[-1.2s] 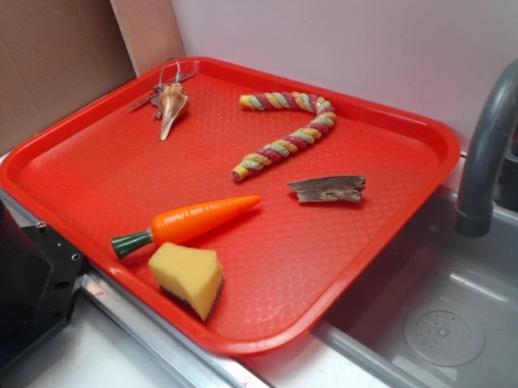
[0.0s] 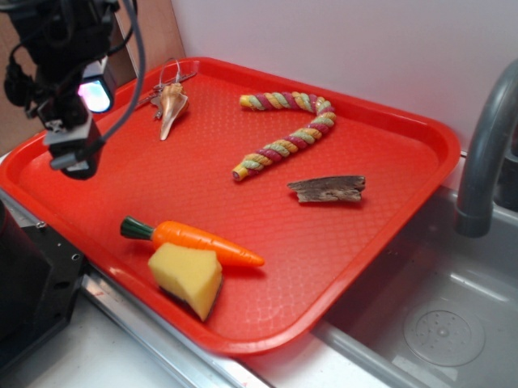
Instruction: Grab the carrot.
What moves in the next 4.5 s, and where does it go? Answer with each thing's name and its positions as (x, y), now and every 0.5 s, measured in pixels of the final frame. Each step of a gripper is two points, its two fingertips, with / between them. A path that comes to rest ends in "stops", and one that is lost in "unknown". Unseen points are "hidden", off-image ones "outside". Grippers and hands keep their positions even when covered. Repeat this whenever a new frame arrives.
orange toy carrot: (191, 242) (191, 242) (191, 242) (191, 238) (192, 233) (192, 227) (141, 182) (31, 87) (32, 36) (97, 15)
yellow sponge: (187, 278) (187, 278) (187, 278) (190, 279) (195, 282) (201, 284) stops
robot's right gripper: (119, 110)/(111, 159) (125, 112)/(109, 164) (156, 162)/(132, 215) (195, 204)/(166, 255) (236, 213)/(191, 258) (245, 225)/(190, 262) (187, 186)/(155, 220) (17, 88)/(5, 121) (22, 45)/(40, 65) (88, 19)/(123, 40)

